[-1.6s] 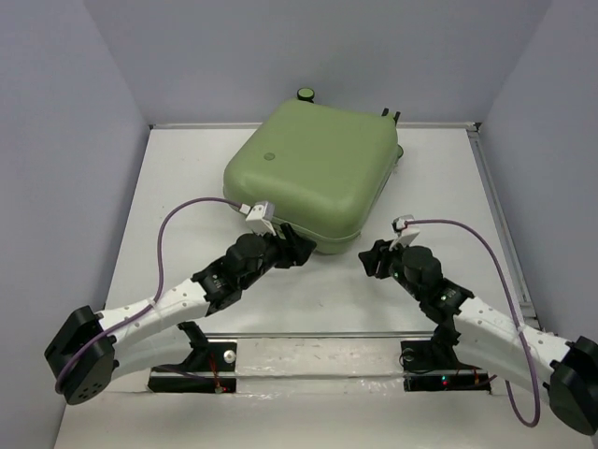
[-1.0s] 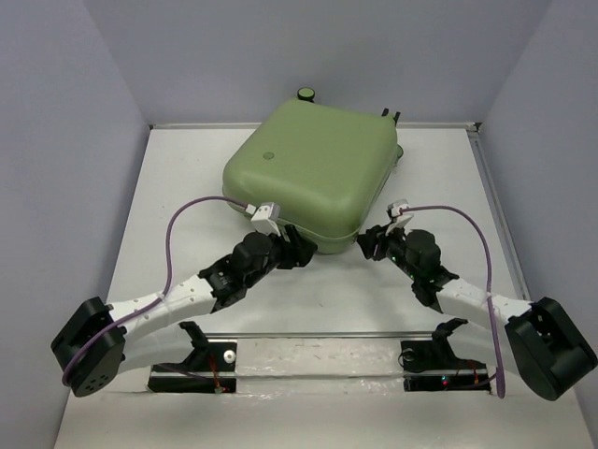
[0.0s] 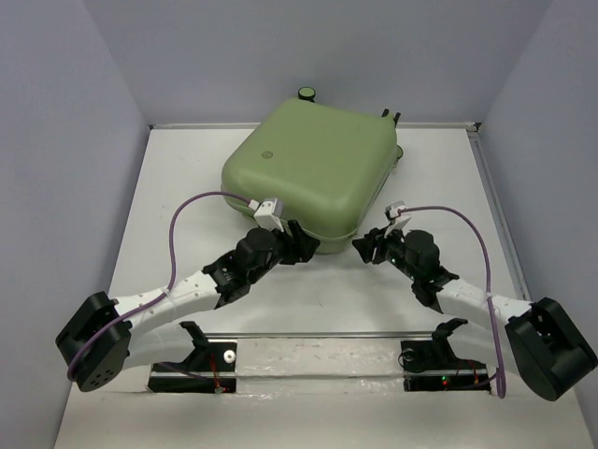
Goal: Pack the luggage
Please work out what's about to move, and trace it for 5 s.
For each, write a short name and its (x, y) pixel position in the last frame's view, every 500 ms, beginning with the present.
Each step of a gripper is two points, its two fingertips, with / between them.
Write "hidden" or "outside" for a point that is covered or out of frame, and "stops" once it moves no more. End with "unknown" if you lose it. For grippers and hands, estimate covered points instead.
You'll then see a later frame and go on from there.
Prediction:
green hard-shell suitcase: (312, 173) (312, 173) (313, 173) (312, 169) (310, 175) (312, 191) (317, 194) (319, 195) (318, 202) stops
robot's left gripper: (300, 240)/(318, 240) (300, 236)/(318, 236) (307, 229)/(325, 230) (310, 231)/(327, 233) (243, 183)/(270, 177) (199, 158)/(220, 143) (225, 179)/(238, 167) (237, 234)/(250, 224) (214, 194)/(242, 181) (224, 163)/(247, 148) (239, 153)/(255, 137)
robot's right gripper: (351, 240)/(361, 235) (346, 238)/(349, 236) (350, 247)/(350, 247) (314, 254)/(314, 254) (310, 260)/(310, 260) (343, 269)/(356, 266) (394, 218)/(395, 218) (384, 177)/(393, 177) (379, 153)/(398, 154) (374, 167)/(397, 166) (376, 188)/(398, 184)

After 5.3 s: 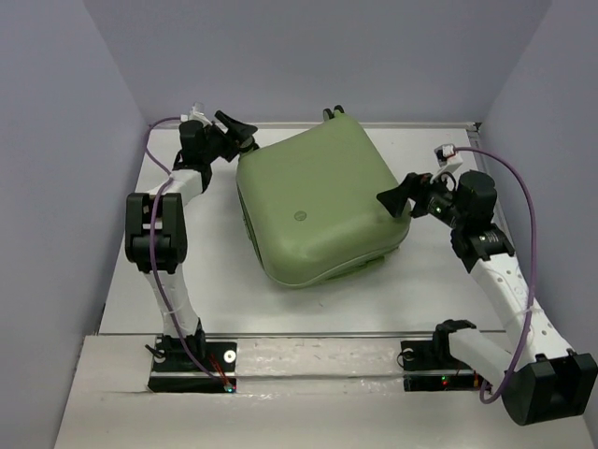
green hard-shell suitcase: (320, 203) (321, 205) (318, 205) (318, 215) (320, 220) (320, 220) (320, 220) (320, 220) (323, 218) (318, 202) (314, 192)
robot's left gripper: (247, 143)/(257, 128) (251, 136)/(252, 134) (243, 86)/(245, 84) (236, 142)/(238, 140) (241, 138)/(244, 135) (200, 150)/(219, 136) (238, 251)/(238, 251) (255, 260)/(255, 260) (271, 290)/(271, 290) (272, 286)/(272, 286) (273, 271)/(273, 271)
robot's right gripper: (376, 195)/(398, 190) (380, 205)/(401, 199) (381, 195)/(404, 190) (382, 210)/(403, 206) (386, 226)/(388, 225) (373, 230)/(373, 230) (377, 241)/(377, 241) (351, 331)/(351, 331) (349, 306)/(349, 306) (352, 282)/(352, 282) (309, 271)/(309, 271)

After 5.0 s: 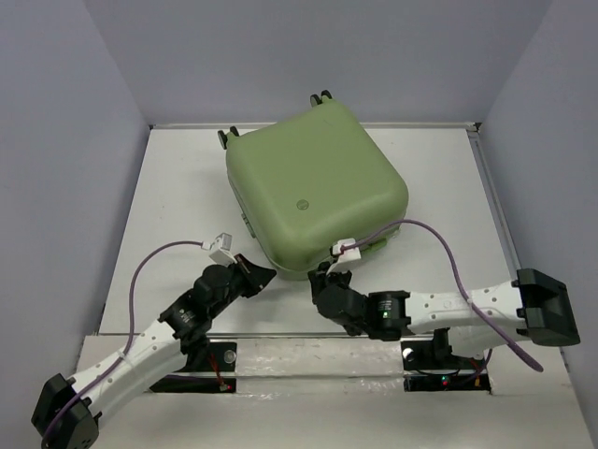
green hard-shell suitcase: (314, 192) (314, 192) (314, 192) (314, 191) (313, 189) (312, 188) (315, 186) (317, 181) (318, 176) stops
robot's left gripper: (273, 271)/(273, 271) (272, 266)/(272, 266) (271, 265)/(271, 265) (271, 265)/(271, 265) (271, 266)/(271, 266) (273, 263)/(273, 263) (283, 262)/(283, 262) (289, 256)/(289, 256) (253, 198)/(277, 194) (219, 149)/(240, 132) (240, 128)/(253, 110)
robot's right gripper: (310, 270)/(310, 270) (400, 231)/(403, 232) (398, 242)/(410, 246) (388, 235)/(398, 235) (387, 228)/(392, 227) (390, 227)/(390, 227) (346, 260)/(346, 260) (262, 296)/(262, 296) (296, 298)/(309, 289) (320, 303)/(337, 293) (318, 314)/(335, 304)

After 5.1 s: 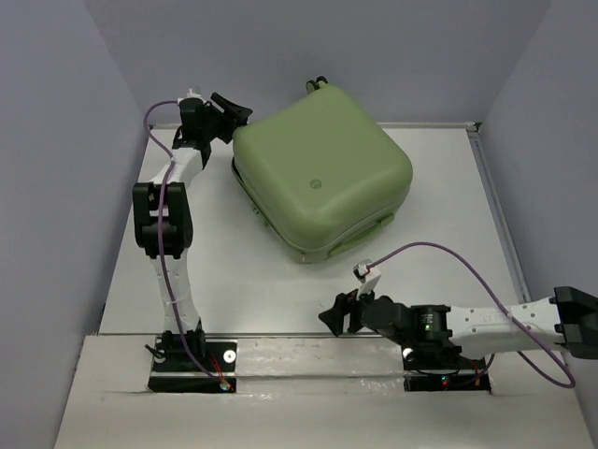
green hard-shell suitcase: (320, 174) (316, 184) (296, 191) (297, 193) (297, 194) (296, 200) (287, 196) (292, 184) (308, 165) (320, 159) (320, 159)
robot's left gripper: (243, 125)/(251, 111) (221, 162)/(229, 147) (197, 189)/(207, 174) (200, 200)/(210, 185) (200, 200)/(210, 185) (198, 202)/(208, 187) (185, 204)/(194, 188) (203, 203)/(211, 189) (253, 225)/(253, 225) (276, 246)/(282, 244) (286, 224)/(301, 220)
robot's right gripper: (319, 313)/(336, 303) (356, 259)/(359, 258) (356, 253)/(369, 249) (350, 271)/(361, 264) (346, 266)/(354, 262) (337, 280)/(337, 280) (330, 278)/(330, 278) (328, 273)/(328, 273) (332, 228)/(332, 228) (345, 268)/(354, 264) (348, 240)/(365, 239)

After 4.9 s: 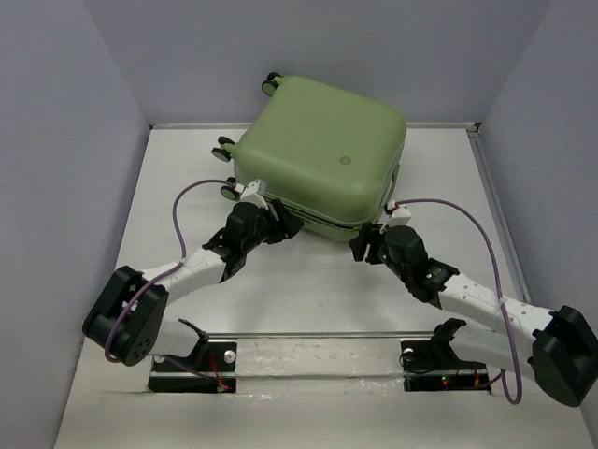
green hard-shell suitcase: (320, 159) (320, 158) (326, 160) (328, 156) (334, 166) (333, 166) (333, 167) (331, 170) (316, 186) (326, 190) (342, 174)
robot's left gripper: (286, 225)/(302, 221) (282, 217)/(297, 215) (301, 221)/(305, 221) (319, 229)/(320, 229) (304, 216)/(310, 216) (222, 150)/(240, 132) (240, 148)/(255, 129) (243, 144)/(251, 129) (224, 201)/(234, 189) (261, 235)/(276, 229) (303, 221)/(324, 219)
robot's right gripper: (350, 240)/(368, 239) (349, 234)/(350, 234) (364, 236)/(364, 236) (323, 236)/(323, 236) (334, 253)/(334, 253) (333, 254)/(333, 254) (333, 255)/(333, 255) (329, 254)/(329, 254) (274, 255)/(274, 255) (314, 257)/(314, 257) (335, 249)/(335, 249)

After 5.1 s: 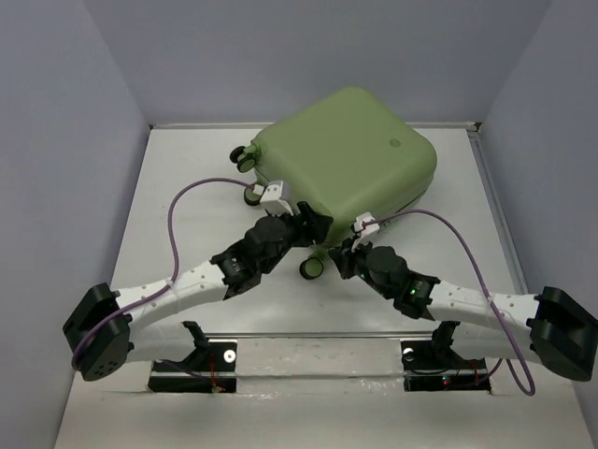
green hard-shell suitcase: (345, 171) (347, 176) (346, 171) (345, 177) (345, 177) (343, 174) (344, 173) (349, 176) (349, 177) (350, 177) (352, 187)
robot's left gripper: (311, 219)/(332, 218) (330, 232)/(349, 234) (331, 228)/(351, 229) (339, 231)/(361, 232) (332, 223)/(350, 224) (299, 238)/(314, 237) (291, 253)/(305, 254) (330, 249)/(343, 255) (337, 246)/(351, 252) (346, 249)/(346, 249) (295, 234)/(295, 234)
robot's right gripper: (326, 252)/(326, 252) (327, 257)/(327, 257) (307, 238)/(307, 238) (306, 282)/(324, 274) (323, 270)/(352, 263) (316, 245)/(348, 240) (322, 238)/(342, 235) (350, 247)/(370, 244) (349, 248)/(368, 245) (349, 250)/(368, 247) (370, 258)/(388, 256)

